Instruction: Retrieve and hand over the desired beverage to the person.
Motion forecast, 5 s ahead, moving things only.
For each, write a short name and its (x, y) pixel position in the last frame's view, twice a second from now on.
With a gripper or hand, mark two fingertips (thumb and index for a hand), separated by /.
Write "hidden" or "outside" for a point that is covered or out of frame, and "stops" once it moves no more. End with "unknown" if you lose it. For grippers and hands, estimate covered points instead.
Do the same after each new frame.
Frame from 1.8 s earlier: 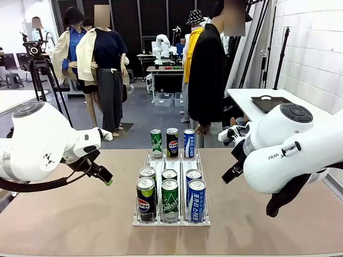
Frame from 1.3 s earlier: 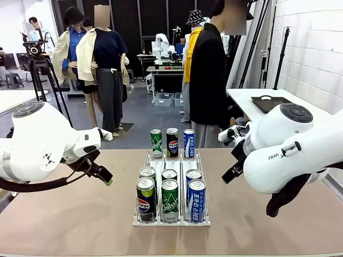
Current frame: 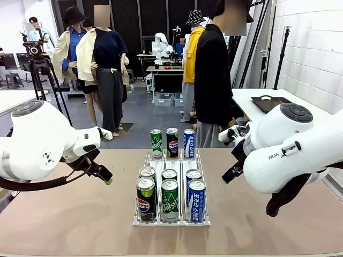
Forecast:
black serving tray: (275, 105) (275, 105) (275, 105) (276, 105) (267, 98) (243, 97) (214, 104) (185, 111) (177, 123) stops
hand on the left: (228, 131)/(225, 135) (229, 131)/(225, 135) (264, 110)/(264, 116) (281, 104)/(279, 110) (264, 96)/(263, 104) (230, 93)/(229, 102) (194, 98)/(191, 107) (158, 104)/(152, 111) (152, 116)/(143, 124) stops
hand on the right: (196, 126)/(195, 130) (196, 126)/(194, 130) (195, 125)/(194, 129) outside (260, 74)/(262, 84) (251, 80)/(252, 91) (234, 90)/(236, 102) (218, 100)/(220, 113) (207, 115)/(212, 123) stops
robot's left gripper: (109, 182)/(92, 174) (98, 161)/(84, 155) (82, 142)/(79, 146) (54, 131)/(51, 145) (41, 107)/(41, 127) stops
robot's right gripper: (242, 169)/(225, 181) (251, 148)/(233, 157) (258, 131)/(244, 127) (287, 126)/(280, 114) (304, 128)/(304, 114) (310, 129)/(311, 114) stops

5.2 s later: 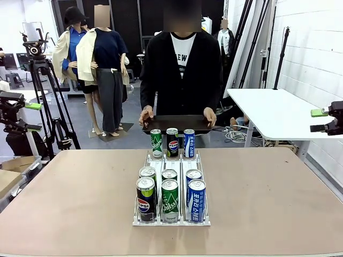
green Chilsung cider can: (156, 143) (156, 143) (156, 143) (156, 143) (156, 143) (156, 143) (156, 143) (156, 143) (156, 133) (154, 116) (153, 94)
hand on the left: (152, 117)/(143, 125) (152, 118)/(136, 128) (156, 125)/(141, 133) (157, 129)/(144, 135) (146, 125)/(139, 132) (144, 123)/(136, 134) (161, 133)/(146, 143) (162, 138)/(151, 147) (162, 130)/(150, 137) (161, 114)/(148, 120) (160, 92)/(148, 97)
hand on the right: (208, 117)/(213, 125) (205, 120)/(211, 127) (205, 121)/(210, 128) (205, 123)/(209, 129) (204, 123)/(208, 129) (204, 123)/(208, 129) (204, 124)/(208, 130) stops

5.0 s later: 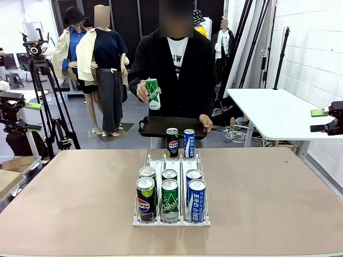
green Chilsung cider can: (153, 94) (152, 92) (152, 90) (152, 95) (152, 109) (154, 126) (156, 143) stops
hand on the left: (160, 92)/(148, 97) (160, 89)/(147, 94) (159, 88)/(147, 93) (159, 93)/(146, 98) (159, 106)/(146, 112) (161, 122)/(148, 129) (162, 139)/(150, 146) (154, 128)/(136, 138) (146, 122)/(137, 128) (143, 119)/(132, 126) (142, 119)/(131, 126)
hand on the right: (205, 126)/(209, 132) (205, 126)/(209, 132) (205, 126)/(209, 132) (205, 126)/(209, 132) (204, 126)/(209, 132) (205, 126)/(209, 132) (205, 126)/(210, 132) (205, 126)/(209, 132) (205, 125)/(209, 131) (201, 122)/(205, 127) (199, 121)/(204, 127)
robot's left gripper: (40, 109)/(41, 128) (40, 109)/(41, 128) (40, 109)/(41, 128) (40, 109)/(41, 128) (40, 109)/(41, 128) (40, 109)/(41, 128) (40, 109)/(41, 128) (40, 109)/(41, 128) (40, 109)/(41, 128) (40, 109)/(41, 129) (43, 98)/(47, 119)

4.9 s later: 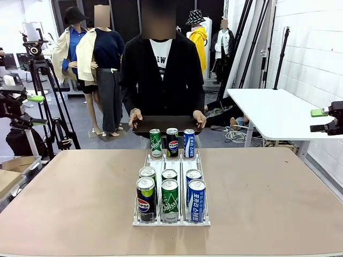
hand on the left: (141, 119)/(131, 126) (143, 118)/(132, 126) (145, 118)/(135, 125) (147, 118)/(136, 124) stops
hand on the right: (199, 122)/(204, 127) (201, 120)/(205, 126) (203, 119)/(208, 126) (205, 119)/(208, 126) stops
robot's left gripper: (43, 102)/(46, 123) (46, 83)/(50, 107) (69, 81)/(68, 104) (97, 89)/(90, 108) (123, 99)/(108, 113) (146, 113)/(126, 122) (165, 130)/(141, 135) (178, 149)/(151, 149) (187, 168)/(158, 165) (189, 179)/(161, 173) (186, 183)/(160, 176)

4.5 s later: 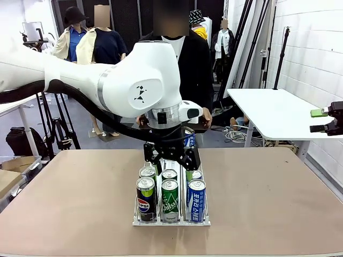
robot's left gripper: (189, 179)/(161, 173) (186, 183)/(160, 176) (185, 187)/(161, 179) (183, 186)/(159, 179) (185, 188)/(161, 181) (185, 189)/(161, 183) (184, 192)/(161, 186) (183, 193)/(160, 187) (182, 194)/(160, 188) (181, 193)/(163, 188) (178, 192)/(164, 188)

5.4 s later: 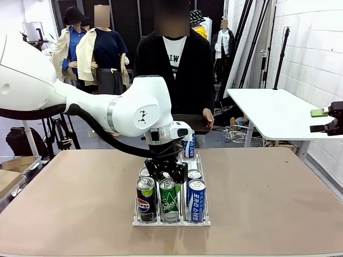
black serving tray: (175, 124) (175, 124) (175, 124) (175, 124) (175, 124) (175, 124) (175, 125) (175, 124) (176, 124) (175, 124) (174, 115)
green Chilsung cider can: (169, 200) (167, 198) (163, 192) (150, 172) (137, 152) (119, 137) (89, 132) (74, 134) stops
green Chilsung cider can: (170, 190) (169, 189) (168, 190) (169, 196) (170, 201) stops
hand on the left: outside outside outside outside outside (150, 118)/(139, 125) (150, 119)/(139, 126) (150, 118)/(139, 125) (150, 118)/(139, 125) (150, 118)/(139, 125) (147, 108)/(136, 116)
hand on the right: (208, 120)/(211, 128) (208, 120)/(211, 128) (208, 120)/(211, 128) (208, 120)/(211, 128) (208, 120)/(211, 128) (209, 121)/(211, 129) (209, 121)/(212, 129) (209, 121)/(212, 128) (209, 120)/(212, 128) (209, 120)/(212, 127) (207, 108)/(212, 118)
robot's left gripper: (178, 192)/(164, 188) (178, 192)/(164, 188) (172, 182)/(158, 180) (159, 164)/(144, 162) (147, 140)/(132, 139) (133, 126)/(118, 124) (96, 122)/(82, 119) (79, 124)/(66, 122) stops

